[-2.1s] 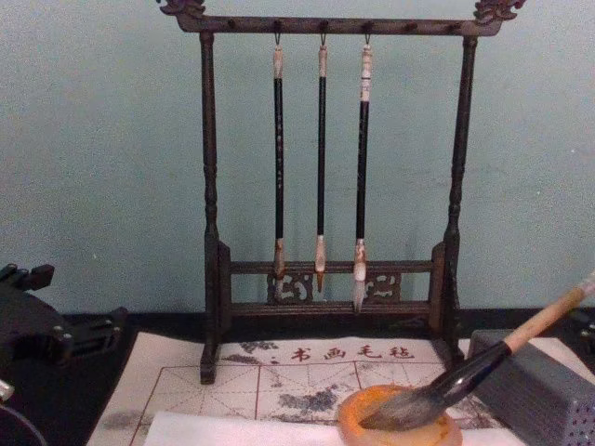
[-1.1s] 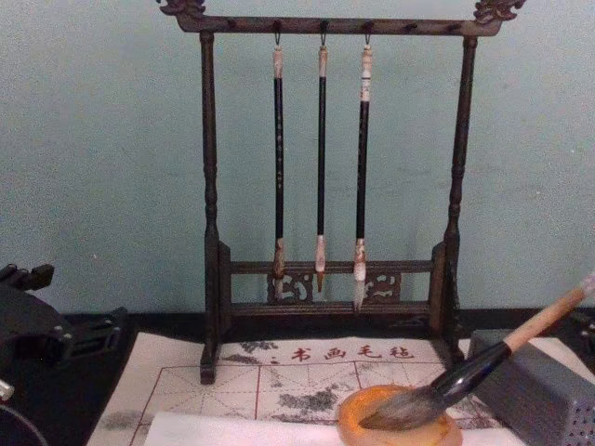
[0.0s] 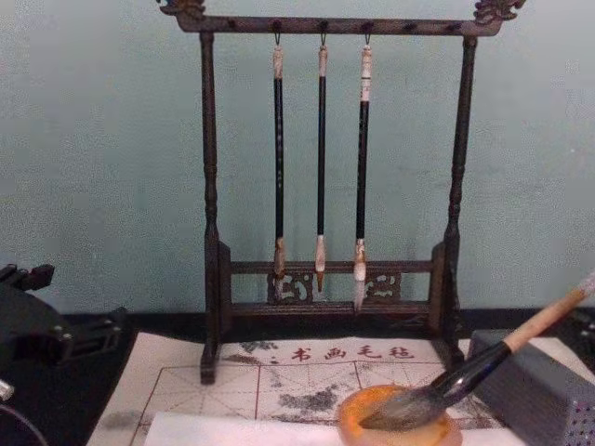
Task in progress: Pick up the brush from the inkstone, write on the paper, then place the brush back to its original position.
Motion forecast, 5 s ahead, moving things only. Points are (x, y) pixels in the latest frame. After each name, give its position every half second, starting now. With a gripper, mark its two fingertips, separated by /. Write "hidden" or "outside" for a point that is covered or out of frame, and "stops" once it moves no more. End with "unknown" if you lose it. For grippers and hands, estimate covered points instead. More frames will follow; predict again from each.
right gripper: outside outside outside outside (560, 286)/(593, 341) (544, 279)/(586, 335) (534, 274)/(576, 331) (530, 273)/(572, 329) (530, 274)/(572, 328) (531, 275)/(571, 327) (540, 287)/(563, 313)

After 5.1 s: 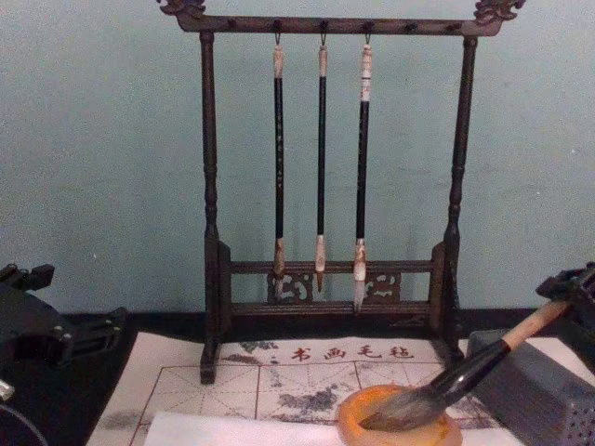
large calligraphy brush with wooden handle: (476, 363) (476, 363) (478, 333) (490, 300) (507, 286) (534, 300) (560, 321) hidden hidden hidden hidden
right gripper: (542, 290)/(561, 309) (543, 290)/(560, 308) (543, 256)/(561, 274) (545, 206)/(564, 221) (544, 177)/(563, 187) (560, 181)/(576, 190) (583, 194)/(593, 204) outside outside outside outside

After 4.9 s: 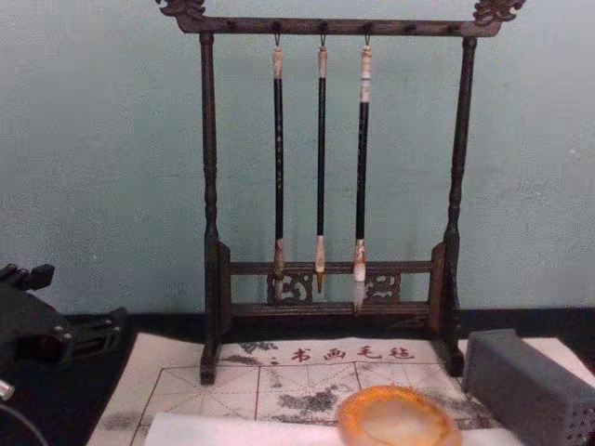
large calligraphy brush with wooden handle: hidden hidden hidden hidden hidden hidden hidden hidden (571, 335) (528, 302) (504, 303)
right gripper: outside outside outside outside outside outside outside outside outside (573, 173)/(586, 186) (553, 191)/(571, 205)

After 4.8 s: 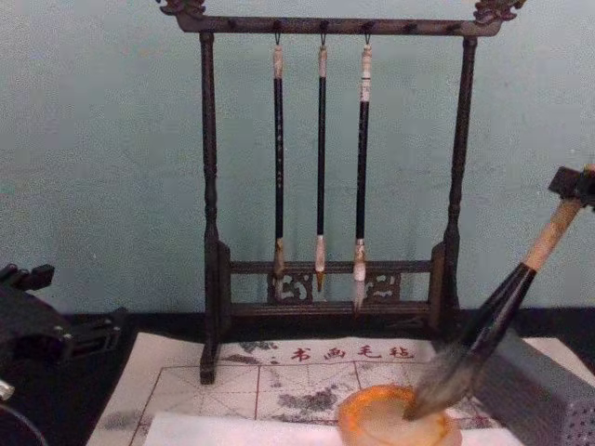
large calligraphy brush with wooden handle: (508, 297) (498, 310) (488, 323) (478, 336) (476, 346) (474, 353) (473, 357) stops
right gripper: (555, 181)/(574, 195) (549, 206)/(567, 221) (543, 230)/(561, 247) (537, 255)/(555, 272) (537, 266)/(554, 284) (535, 276)/(552, 294) (533, 283)/(551, 301) (533, 284)/(550, 302) (527, 277)/(557, 314) (517, 264)/(565, 328) (517, 262)/(567, 329)

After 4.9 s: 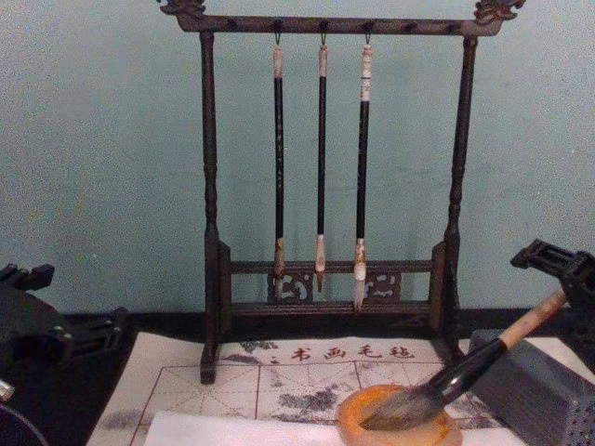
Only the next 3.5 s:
right gripper: (515, 260)/(565, 328) (525, 268)/(575, 334) (562, 264)/(592, 331) (569, 301)/(593, 361) (568, 340)/(593, 391) (560, 343)/(593, 392) (553, 346)/(593, 394) (548, 348)/(593, 395)

